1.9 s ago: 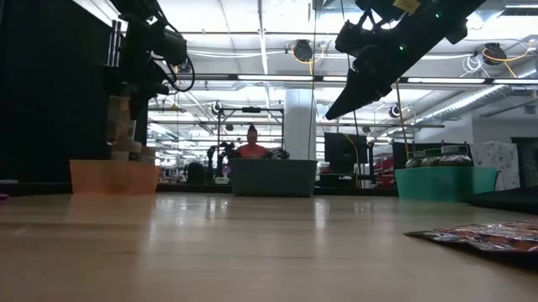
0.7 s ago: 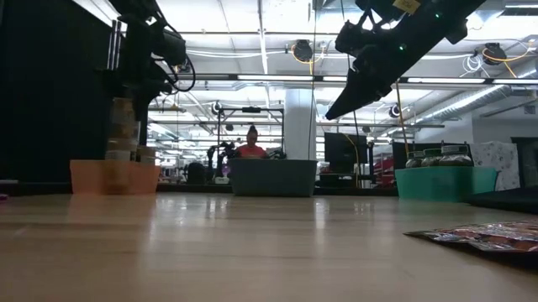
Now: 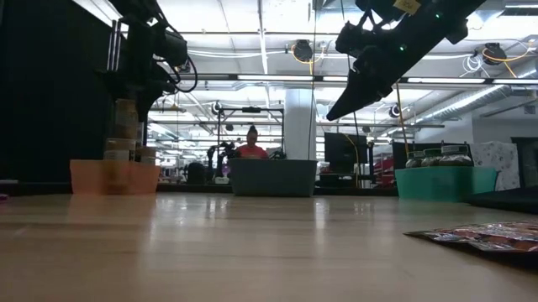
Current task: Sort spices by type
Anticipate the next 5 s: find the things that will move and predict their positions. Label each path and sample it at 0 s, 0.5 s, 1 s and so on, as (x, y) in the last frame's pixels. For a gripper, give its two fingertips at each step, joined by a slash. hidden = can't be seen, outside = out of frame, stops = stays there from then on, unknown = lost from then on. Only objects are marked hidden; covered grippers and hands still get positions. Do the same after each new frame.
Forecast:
brown spice jar: (126, 125) (125, 132) (125, 139) (124, 147) (123, 155) hidden hidden hidden hidden hidden hidden
robot's left gripper: (122, 116)/(139, 121) (117, 127)/(135, 132) (119, 132)/(137, 137) (119, 135)/(137, 139) (113, 148)/(131, 153) (112, 147)/(132, 153) (111, 143)/(131, 150) (125, 113)/(144, 118) (177, 66)/(191, 57) (191, 66)/(199, 55) (185, 68)/(199, 65)
robot's right gripper: (328, 118)/(328, 118) (328, 118)/(328, 118) (328, 118)/(328, 118) (329, 119)/(329, 119) (329, 119)/(329, 119) (329, 119)/(329, 119) (329, 119)/(329, 119) (329, 119)/(329, 119) (328, 109)/(328, 109) (362, 68)/(362, 68) (449, 97)/(449, 97)

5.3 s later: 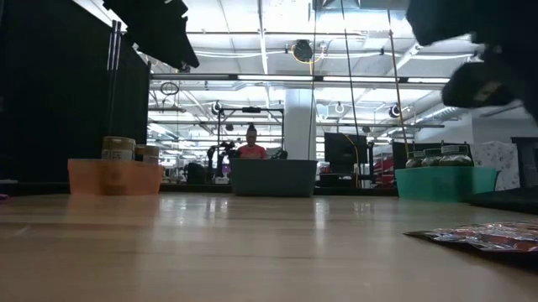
red foil seasoning packet: (500, 237) (500, 237) (500, 237) (502, 237) (504, 237) (504, 236) (493, 235) (482, 233) (476, 232) (475, 226) (476, 218)
robot's right gripper: outside (507, 158)/(482, 167) (536, 203)/(497, 203) outside/(512, 227) outside/(525, 245) outside (479, 185)/(479, 185) (438, 156)/(437, 156) (532, 173)/(479, 186) outside/(505, 225) outside/(524, 224)

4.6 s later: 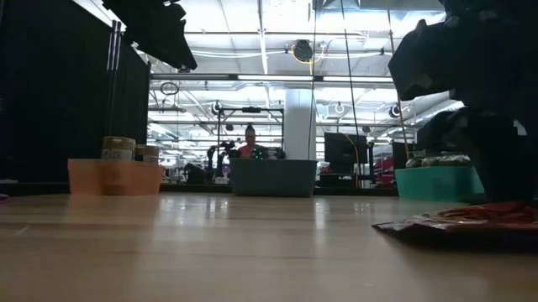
red foil seasoning packet: (475, 223) (477, 217) (473, 222) (471, 225) (471, 224) (467, 220) (435, 188) (384, 160) (312, 121) (274, 90) (282, 129)
robot's right gripper: outside/(509, 225) outside/(521, 222) (480, 187)/(468, 189) (465, 177)/(452, 181) (512, 211)/(471, 214) (503, 225)/(495, 225) (485, 196)/(484, 196) (385, 158)/(384, 158) (319, 122)/(319, 122) (277, 84)/(277, 84) (288, 130)/(288, 130)

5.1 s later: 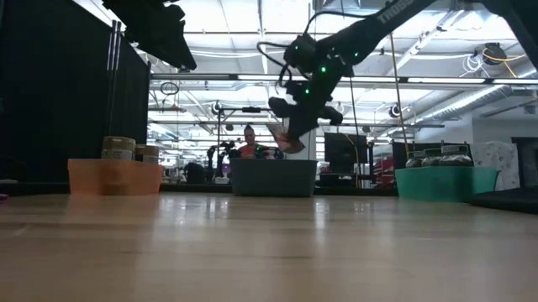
robot's left gripper: (182, 66)/(195, 68) (182, 66)/(195, 68) (182, 66)/(195, 68) (182, 66)/(195, 68) (182, 66)/(195, 68) (182, 66)/(195, 68) (182, 68)/(197, 66) (226, 16)/outside outside outside outside
robot's right gripper: (289, 137)/(289, 137) (301, 152)/(302, 152) (295, 153)/(303, 153) (297, 152)/(299, 152) (297, 163)/(297, 163) (293, 153)/(293, 153) (280, 78)/(280, 78) (340, 11)/(340, 11) outside outside outside

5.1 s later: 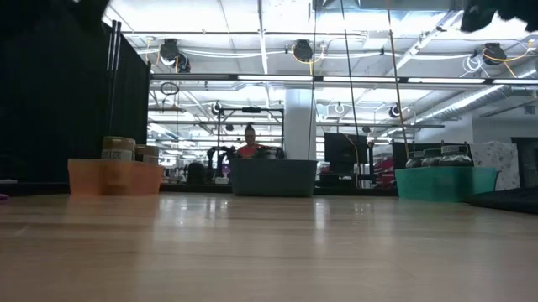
robot's left gripper: outside (143, 60)/(126, 40) (143, 75)/(127, 58) stops
robot's right gripper: outside (444, 22)/(444, 22) (439, 29)/(439, 29) stops

